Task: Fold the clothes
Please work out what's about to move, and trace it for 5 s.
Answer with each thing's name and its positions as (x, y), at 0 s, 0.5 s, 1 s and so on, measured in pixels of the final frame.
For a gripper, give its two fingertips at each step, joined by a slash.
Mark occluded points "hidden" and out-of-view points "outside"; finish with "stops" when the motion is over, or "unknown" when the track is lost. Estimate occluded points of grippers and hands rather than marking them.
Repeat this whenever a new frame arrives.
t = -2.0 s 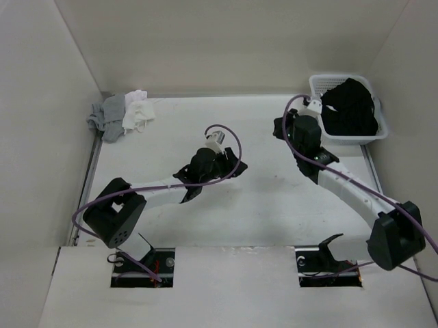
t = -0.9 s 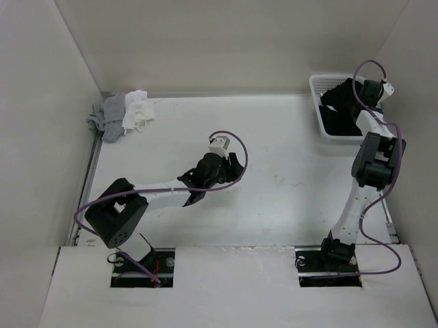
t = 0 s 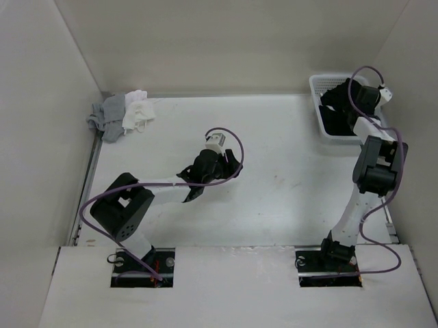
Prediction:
black tank top: (349, 107) (324, 86) (253, 192) (241, 210) (245, 211) (247, 211) (247, 199) (238, 166) (245, 148) (249, 145) (251, 147)
robot's left gripper: (232, 165)/(242, 166) (221, 153)/(230, 153) (186, 158)/(195, 154) (205, 186)/(212, 186) (206, 213)/(218, 217) (218, 229)/(229, 237) (221, 212)/(222, 213) (201, 152)/(203, 153) (203, 128)/(204, 129) (173, 150)/(181, 146) (211, 161)/(221, 159)
robot's right gripper: (351, 110)/(351, 110) (348, 41)/(348, 41) (234, 165)/(234, 165) (248, 169)/(254, 169) (259, 233)/(270, 231) (260, 236)/(268, 234) (264, 217)/(264, 217) (294, 153)/(294, 153) (279, 97)/(279, 97) (245, 76)/(254, 78) (251, 152)/(255, 153)

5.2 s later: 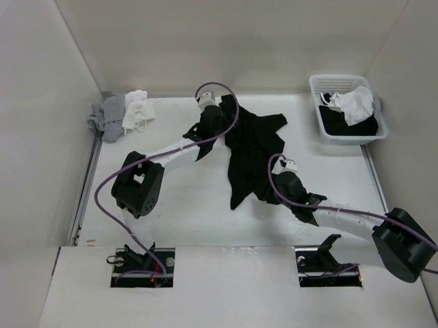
black tank top: (252, 147) (252, 146) (253, 145) (251, 148) (246, 157) (245, 160) (239, 163) (231, 167) (218, 172) stops
robot's left gripper: (228, 122)/(237, 118) (230, 129)/(240, 125) (236, 127)/(237, 127) (202, 148)/(205, 148) (178, 182)/(187, 179) (189, 188)/(196, 187) (188, 177)/(189, 177) (156, 181)/(158, 180) stops
robot's right gripper: (255, 190)/(262, 192) (249, 186)/(258, 189) (258, 182)/(258, 182) (283, 178)/(283, 178) (286, 180)/(289, 182) (277, 186)/(280, 187) (272, 194)/(280, 197) (269, 217)/(276, 219) (260, 224)/(268, 226) (249, 227)/(254, 227) (250, 224)/(250, 224)

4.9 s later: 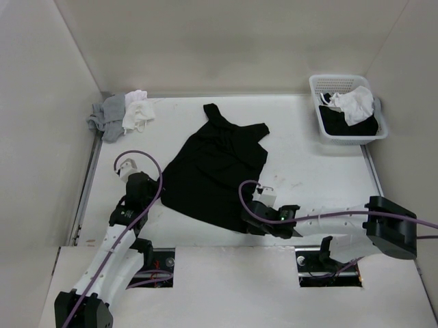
black tank top: (216, 172) (222, 163) (231, 140) (228, 134) (220, 66) (218, 73) (211, 149) (204, 165) (207, 142) stops
robot's left gripper: (158, 184)/(160, 183) (161, 155)/(162, 154) (110, 79)/(111, 78) (138, 55)/(140, 53) (131, 26)/(132, 25) (144, 84)/(146, 84) (146, 166)/(147, 166) (145, 169)/(146, 168) (148, 112)/(149, 111) (160, 133)/(165, 128) (153, 180)/(159, 172)
robot's right gripper: (247, 227)/(247, 227) (272, 185)/(272, 185) (358, 85)/(358, 85) (310, 32)/(310, 32) (306, 7)/(306, 7) (302, 79)/(302, 79) (271, 196)/(271, 196) (266, 166)/(266, 166) (256, 96)/(256, 96) (259, 125)/(260, 125) (260, 154)/(263, 156)

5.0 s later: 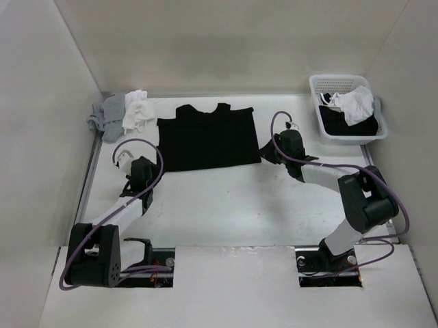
black tank top: (207, 139) (207, 139) (207, 139) (207, 139) (209, 144) (216, 165) (219, 193) (222, 168) (221, 151) (222, 161) (222, 166)
robot's left gripper: (153, 174)/(159, 166) (158, 174)/(161, 169) (156, 172)/(157, 170) (157, 170)/(157, 169) (154, 159)/(155, 158) (127, 140)/(128, 140) (148, 151)/(149, 150) (168, 123)/(169, 122) (164, 135)/(164, 134) (160, 167)/(161, 167) (170, 167)/(173, 163)
robot's right gripper: (259, 151)/(260, 152) (258, 156)/(265, 159) (260, 157)/(266, 161) (258, 159)/(260, 160) (264, 157)/(264, 157) (304, 152)/(304, 152) (283, 150)/(283, 150) (268, 120)/(268, 120) (276, 136)/(276, 136) (279, 169)/(279, 169) (275, 171)/(283, 178)

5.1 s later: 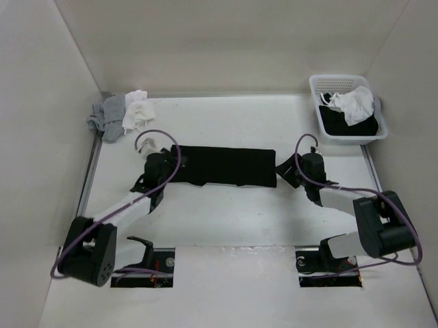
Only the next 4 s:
black tank top: (222, 166) (223, 166) (233, 171) (227, 170) (216, 167) stops
robot's left gripper: (182, 161)/(186, 158) (222, 174)/(225, 173) (228, 181)/(231, 180) (197, 164)/(201, 162) (173, 162)/(177, 159) (195, 170)/(201, 167) (181, 168)/(190, 163) (161, 177)/(172, 169) (165, 175)/(176, 167)
robot's right gripper: (274, 168)/(281, 175) (268, 168)/(269, 170) (280, 166)/(280, 166) (248, 154)/(248, 154) (194, 153)/(200, 153) (233, 158)/(233, 158) (273, 158)/(285, 163) (271, 162)/(284, 168) (271, 162)/(284, 167)

